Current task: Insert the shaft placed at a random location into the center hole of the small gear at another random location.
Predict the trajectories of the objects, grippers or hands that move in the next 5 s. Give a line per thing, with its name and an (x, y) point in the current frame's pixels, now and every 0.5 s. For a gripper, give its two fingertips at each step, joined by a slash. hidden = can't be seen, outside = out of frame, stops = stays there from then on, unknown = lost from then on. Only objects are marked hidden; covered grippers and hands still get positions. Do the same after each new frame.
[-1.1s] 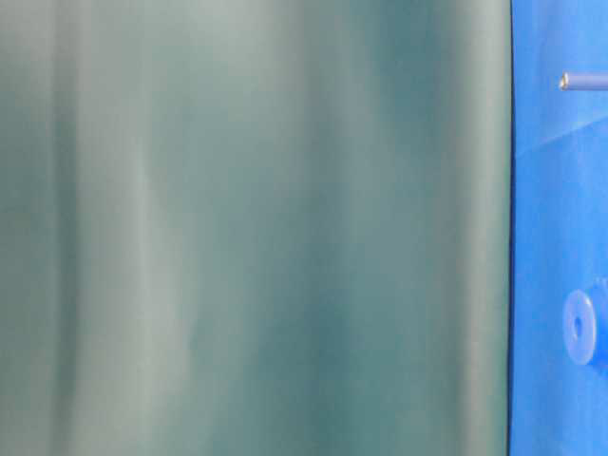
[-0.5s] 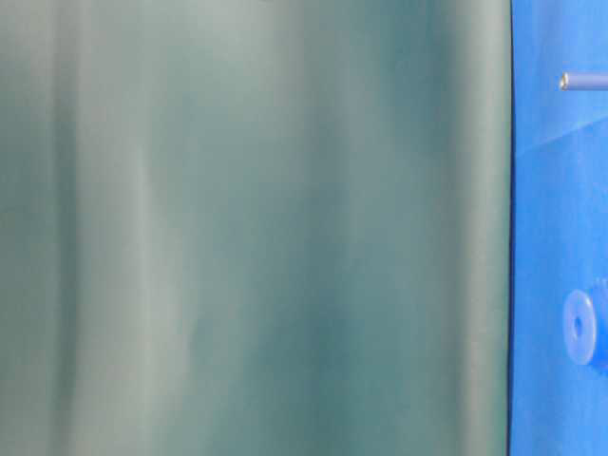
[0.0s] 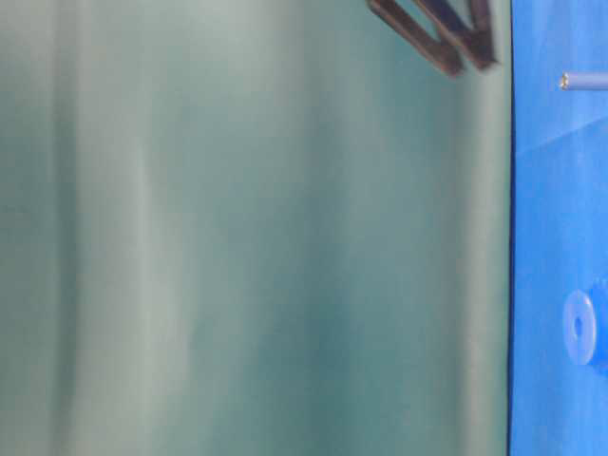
light blue shaft: (599, 82) (599, 82) (599, 82) (571, 80) (523, 78) (502, 138) (491, 259) (493, 323) (547, 326) (569, 326) (590, 327)
black robot gripper: (488, 65)/(456, 72) (571, 92)/(531, 89) (581, 95)/(557, 94) (541, 95)/(532, 96) (492, 93)/(484, 94) (469, 154)/(463, 153) (459, 277)/(455, 273) (462, 341)/(457, 337) (517, 347)/(512, 343) (539, 346)/(534, 342) (561, 345)/(556, 341)

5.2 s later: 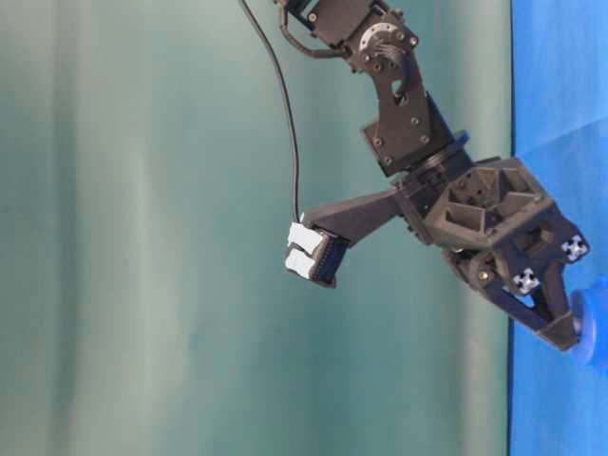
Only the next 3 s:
black robot gripper: (570, 345)/(565, 341) (576, 347)/(568, 340) (580, 352)/(565, 337) (535, 364)/(512, 331) (454, 351)/(437, 317) (433, 282)/(416, 261) (411, 214)/(396, 205)

